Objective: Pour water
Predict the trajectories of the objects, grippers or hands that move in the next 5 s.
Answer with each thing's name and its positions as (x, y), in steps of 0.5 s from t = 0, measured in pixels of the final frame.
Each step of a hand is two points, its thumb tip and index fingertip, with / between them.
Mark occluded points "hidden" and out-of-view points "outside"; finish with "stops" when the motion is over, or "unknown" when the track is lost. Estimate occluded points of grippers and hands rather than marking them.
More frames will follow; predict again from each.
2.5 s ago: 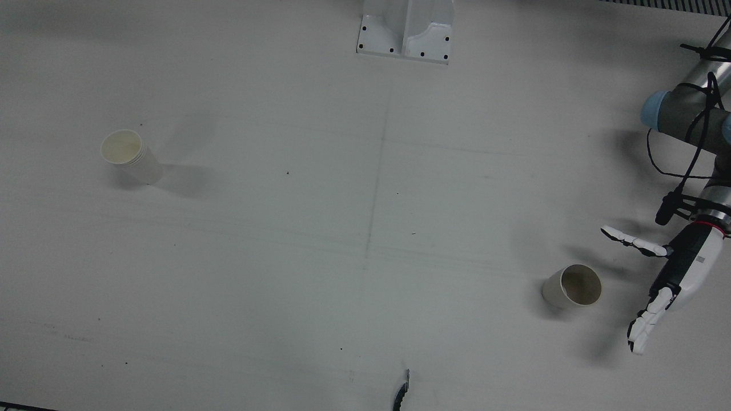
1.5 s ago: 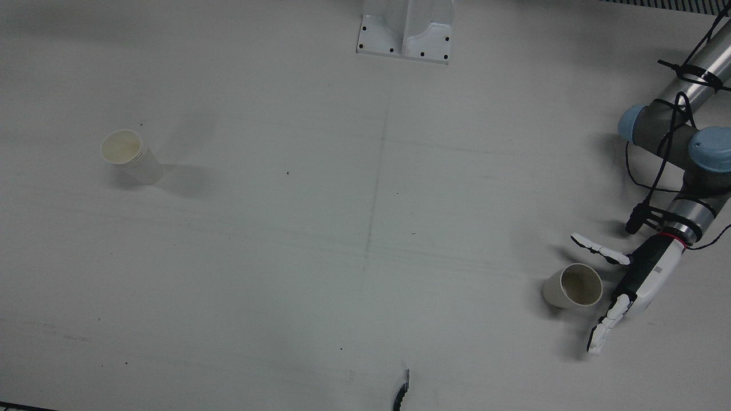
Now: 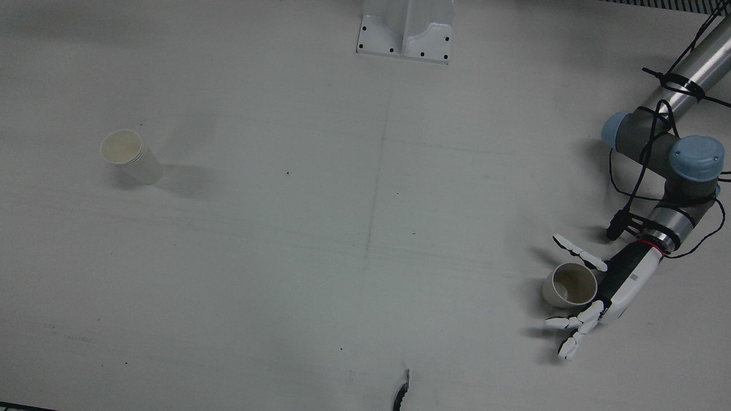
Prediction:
white paper cup with dark interior: (570, 285) (571, 286) (572, 286) (573, 284) (575, 283) (578, 284) (585, 283) (600, 281) (615, 279) (621, 280) (625, 281)
right robot hand: (554, 236)/(546, 323) (552, 243)/(545, 319) (551, 250)/(547, 314) (551, 260)/(560, 306) (552, 263)/(566, 305) (553, 264)/(568, 306) (559, 263)/(575, 307) (571, 260)/(590, 306) (583, 256)/(604, 306) (588, 257)/(610, 307) (591, 258)/(615, 308)

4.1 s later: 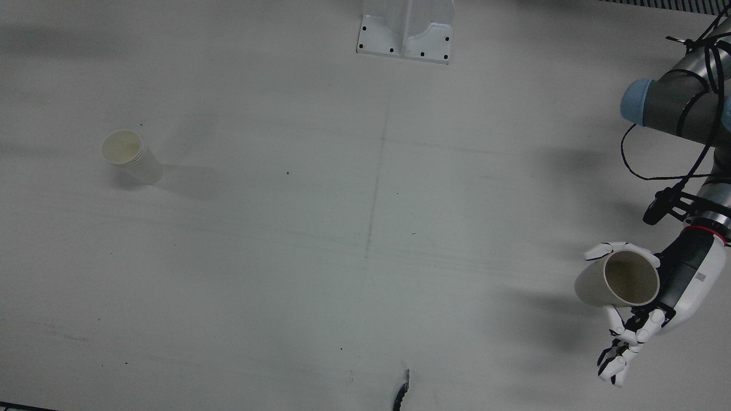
white paper cup with dark interior: (618, 279) (622, 280) (625, 281) (629, 282) (631, 285) (634, 287) (638, 289) (650, 290) (669, 293) (680, 295) (679, 295)
left robot hand: outside outside outside outside outside outside (82, 110)/(1, 182) (102, 112)/(18, 186) (132, 115)/(52, 185) (152, 120)/(77, 185) (157, 127)/(83, 188)
right robot hand: (585, 256)/(607, 306) (588, 257)/(611, 307) (592, 258)/(616, 308) (596, 260)/(621, 310) (598, 262)/(623, 312) (600, 265)/(625, 315) (603, 266)/(628, 317) (613, 267)/(640, 319) (630, 270)/(658, 323) (640, 272)/(670, 325) (639, 272)/(669, 324)

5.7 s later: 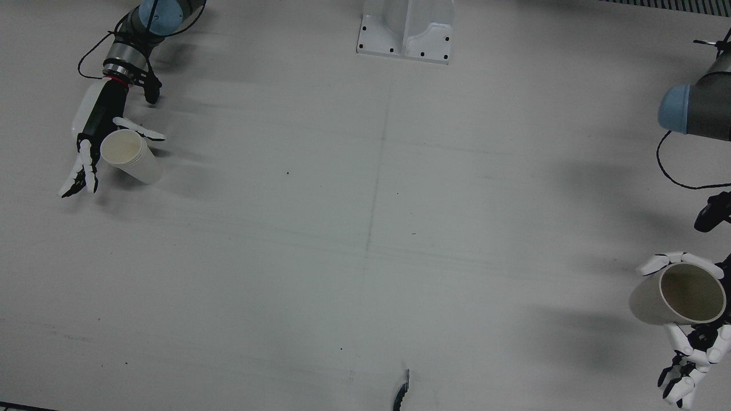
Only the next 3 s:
white paper cup with dark interior: (677, 295) (677, 295) (677, 295) (658, 290) (637, 284) (530, 245) (423, 203)
white paper cup with pale interior: (130, 156) (133, 157) (136, 159) (121, 154) (104, 149) (92, 146) (86, 145)
left robot hand: (164, 138)/(93, 192) (172, 138)/(117, 185) (180, 138)/(142, 179) (161, 143)/(129, 175) (140, 148)/(111, 172) (125, 150)/(99, 170) (120, 150)/(95, 170)
right robot hand: (637, 272)/(667, 323) (638, 272)/(667, 324) (638, 273)/(667, 324) (621, 267)/(646, 319) (601, 260)/(622, 314) (513, 216)/(511, 270) (426, 170)/(400, 225)

